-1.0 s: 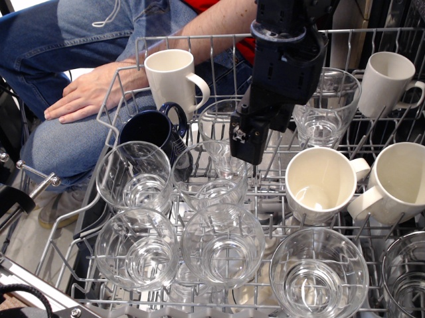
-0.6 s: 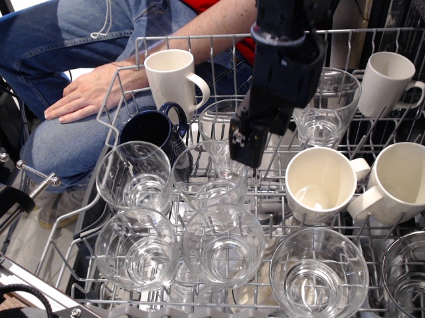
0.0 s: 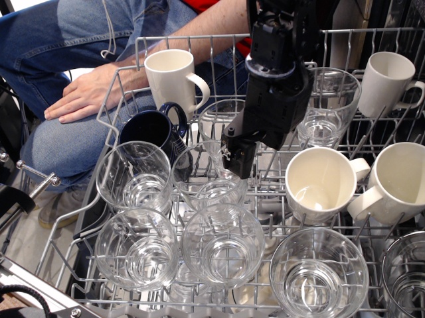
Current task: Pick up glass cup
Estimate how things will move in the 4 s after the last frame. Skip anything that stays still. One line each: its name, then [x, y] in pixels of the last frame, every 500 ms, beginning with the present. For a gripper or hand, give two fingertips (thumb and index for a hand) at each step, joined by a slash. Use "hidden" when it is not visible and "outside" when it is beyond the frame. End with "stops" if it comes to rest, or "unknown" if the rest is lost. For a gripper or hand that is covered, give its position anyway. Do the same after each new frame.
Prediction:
clear glass cup: [223, 246] [223, 246] [223, 246] [223, 246] [223, 246] [223, 246] [227, 244] [234, 234] [236, 202]
black robot gripper: [231, 171]/[245, 178] [227, 187]/[241, 195] [222, 216]/[236, 226] [223, 239]/[237, 247] [227, 252]/[242, 256] [230, 249]/[251, 240] [229, 235]/[251, 227] [236, 214]/[258, 214] [244, 165]/[264, 175]
human hand with white controller on the left: outside outside outside [85, 0]/[72, 8] [86, 1]/[81, 15] [87, 0]/[82, 14] [90, 0]/[82, 7] outside outside

